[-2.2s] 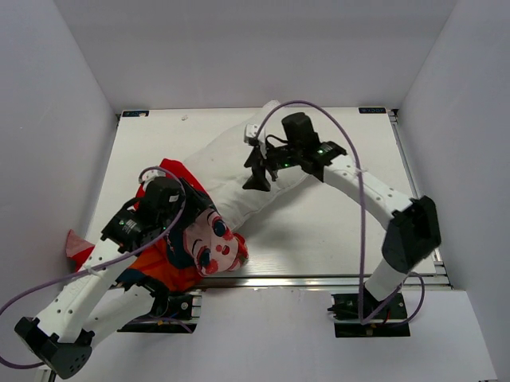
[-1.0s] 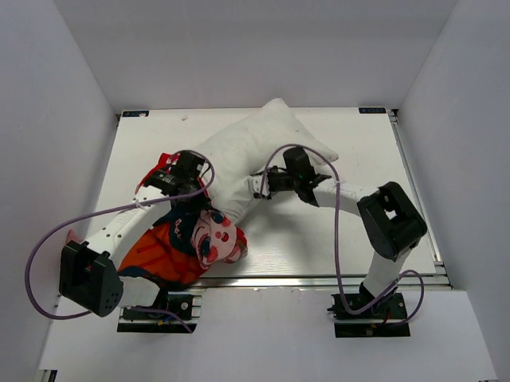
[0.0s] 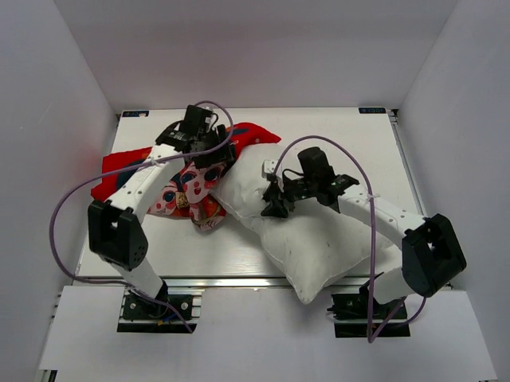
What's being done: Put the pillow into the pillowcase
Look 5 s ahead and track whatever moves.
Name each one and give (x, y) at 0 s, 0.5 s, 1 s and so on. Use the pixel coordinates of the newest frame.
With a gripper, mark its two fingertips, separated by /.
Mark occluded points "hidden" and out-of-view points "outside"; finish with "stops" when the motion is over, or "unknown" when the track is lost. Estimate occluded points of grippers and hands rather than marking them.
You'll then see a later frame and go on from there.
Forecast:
white pillow: (300, 224) (301, 226) (301, 226) (297, 222) (292, 216) (289, 210) (292, 210) (292, 212) (289, 207) (301, 154) (293, 196)
red cartoon-print pillowcase: (185, 172) (181, 172) (180, 172) (180, 172) (180, 172) (177, 170) (178, 169) (177, 172) (177, 172) (200, 138) (190, 177)
robot's left gripper: (215, 164)/(233, 159) (215, 179)/(227, 177) (196, 198)/(219, 195) (185, 181)/(199, 177) (218, 168)/(218, 168) (218, 188)/(232, 184) (198, 146)/(222, 140) (243, 144)/(262, 146) (247, 143)/(247, 143) (284, 96)/(284, 96) (228, 223)/(241, 217)
robot's right gripper: (261, 213)/(261, 200) (260, 190)/(264, 168) (249, 194)/(255, 173) (248, 191)/(255, 170) (241, 174)/(241, 174) (234, 174)/(240, 163) (280, 141)/(293, 125) (269, 159)/(281, 152) (267, 157)/(267, 157) (274, 95)/(274, 95) (266, 225)/(267, 220)

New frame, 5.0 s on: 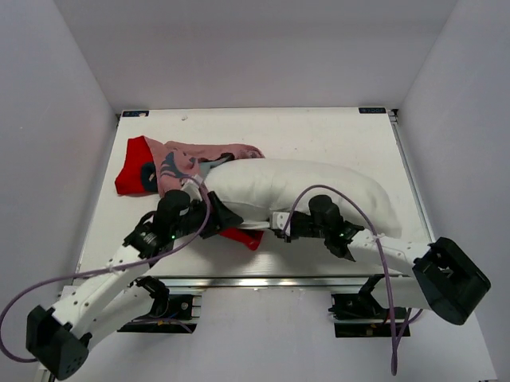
white pillow: (293, 196) (292, 199) (298, 218) (299, 219) (304, 213) (311, 147) (301, 203) (303, 199) stops
red cartoon-print pillowcase: (190, 177) (193, 180) (196, 199) (196, 199) (197, 193) (212, 132) (214, 170) (214, 166) (212, 174) stops
robot's left gripper: (228, 223)/(241, 217) (181, 191)/(195, 184) (214, 177)/(237, 176) (230, 191)/(250, 193) (255, 176)/(255, 176) (275, 137)/(275, 137) (268, 159)/(268, 159) (261, 194)/(264, 192) (238, 154)/(258, 147) (261, 142)/(280, 145) (251, 144)/(267, 147)
robot's right gripper: (267, 225)/(267, 220) (278, 244)/(275, 215) (264, 210)/(272, 185) (268, 213)/(277, 191) (260, 198)/(260, 198) (285, 100)/(285, 100) (246, 174)/(246, 174) (255, 165)/(259, 166) (276, 182)/(282, 159) (289, 163)/(302, 149) (287, 167)/(298, 154)

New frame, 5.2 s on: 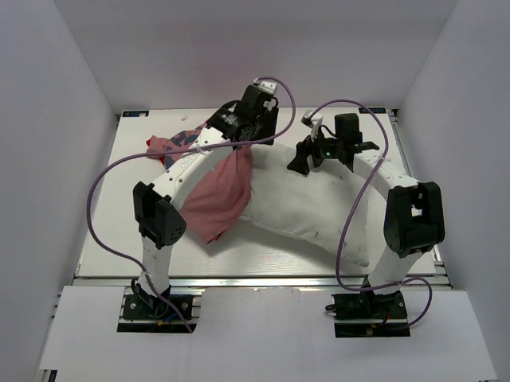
white pillow: (303, 199) (302, 198) (301, 196) (296, 199) (296, 200) (294, 201) (279, 197) (268, 186) (300, 189) (308, 187) (313, 179)
red cartoon-print pillowcase: (211, 177) (211, 176) (210, 176) (207, 177) (206, 177) (208, 172) (219, 147) (239, 117) (259, 121) (258, 119) (257, 116)
robot's left gripper: (254, 135)/(270, 138) (252, 141)/(261, 143) (255, 141)/(255, 141) (255, 109)/(255, 109) (244, 130)/(256, 133) (244, 149)/(244, 149) (269, 88)/(269, 88) (281, 97)/(281, 97) (288, 119)/(297, 113) (208, 111)/(229, 101) (187, 190)/(208, 179)
robot's right gripper: (287, 167)/(298, 154) (288, 167)/(298, 154) (282, 166)/(283, 164) (278, 167)/(278, 167) (279, 168)/(279, 168) (279, 168)/(279, 168) (258, 153)/(258, 153) (274, 129)/(274, 129) (280, 159)/(291, 145) (274, 165)/(287, 140) (264, 181)/(276, 163)

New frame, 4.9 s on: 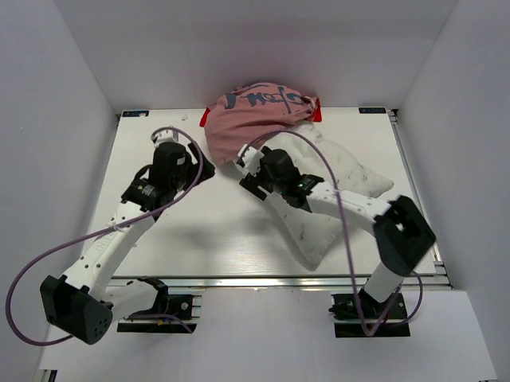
white pillow: (316, 185) (306, 166) (301, 162) (299, 162) (300, 160) (295, 152) (290, 149) (291, 166) (291, 183) (284, 217) (302, 192)
red cartoon-print pillowcase: (257, 118) (258, 113) (252, 110) (256, 108) (257, 106) (232, 106) (184, 122) (192, 138) (200, 154) (201, 181) (208, 170)
robot's left gripper: (191, 176)/(212, 166) (185, 192)/(205, 181) (206, 165)/(227, 159) (213, 144)/(232, 138) (234, 122)/(234, 122) (250, 91)/(250, 91) (264, 90)/(264, 90) (263, 92)/(263, 92) (292, 108)/(292, 108) (276, 138)/(276, 138) (276, 109)/(276, 109)
robot's right gripper: (255, 184)/(269, 164) (275, 147)/(275, 147) (287, 123)/(287, 123) (287, 123)/(287, 123) (291, 123)/(291, 123) (275, 109)/(275, 109) (271, 105)/(271, 105) (269, 114)/(269, 114) (269, 131)/(269, 131) (264, 159)/(264, 159) (284, 114)/(301, 110)

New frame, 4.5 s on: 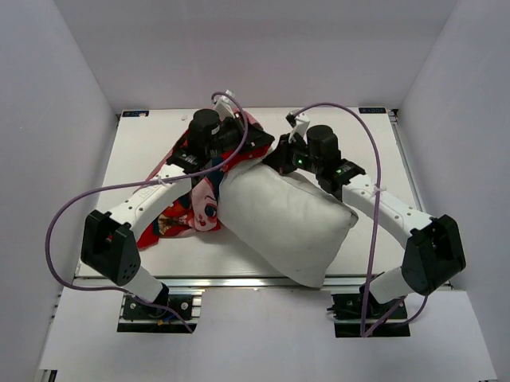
white pillow: (284, 218) (302, 193) (308, 179) (319, 177) (319, 175) (316, 171) (308, 155) (316, 148) (311, 151) (314, 137) (309, 137)
red cartoon-print pillowcase: (201, 181) (208, 170) (224, 157) (221, 152) (221, 150) (219, 152) (209, 161) (223, 199) (223, 199) (227, 190) (223, 185)
robot's left gripper: (274, 138)/(274, 138) (276, 108)/(276, 108) (271, 95)/(288, 86) (249, 163)/(267, 163) (231, 180)/(253, 173) (240, 165)/(242, 164) (246, 138)/(249, 138) (260, 126)/(260, 124) (250, 156)/(265, 151) (259, 172)/(280, 177) (255, 168)/(256, 168)
robot's right gripper: (265, 159)/(265, 159) (290, 109)/(309, 105) (288, 133)/(303, 113) (291, 185)/(305, 165) (294, 170)/(294, 170) (288, 164)/(288, 164) (305, 130)/(305, 130) (303, 135)/(303, 135) (302, 130)/(302, 130) (301, 113)/(301, 113) (302, 118)/(302, 118)

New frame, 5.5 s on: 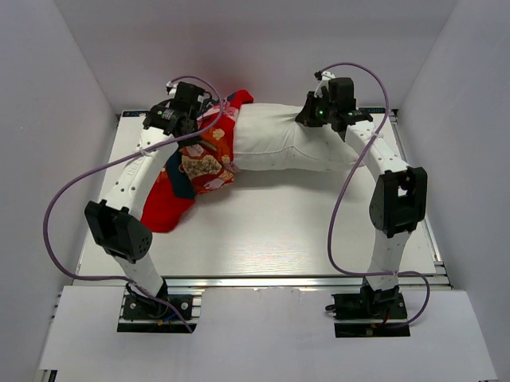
white pillow: (287, 138) (285, 139) (279, 139) (280, 140) (282, 142) (282, 142) (282, 142) (288, 147) (292, 158) (289, 168) (287, 178)
red cartoon-print pillowcase: (198, 159) (192, 158) (185, 159) (185, 159) (187, 161) (189, 159) (190, 158) (198, 157) (206, 157) (203, 158) (201, 159)
robot's left gripper: (185, 142)/(188, 142) (156, 156)/(156, 156) (132, 165)/(132, 165) (118, 158)/(135, 150) (221, 148)/(239, 146) (218, 154)/(234, 154) (214, 153)/(214, 153) (243, 136)/(243, 136) (282, 124)/(282, 124) (274, 116)/(274, 116) (251, 118)/(251, 118)
robot's right gripper: (298, 119)/(298, 119) (299, 120)/(299, 120) (299, 122)/(299, 122) (300, 122)/(300, 122) (301, 124)/(301, 124) (301, 125)/(301, 125) (301, 126)/(301, 126) (293, 128)/(293, 128) (291, 121)/(291, 121) (284, 137)/(284, 137) (296, 145)/(309, 126)

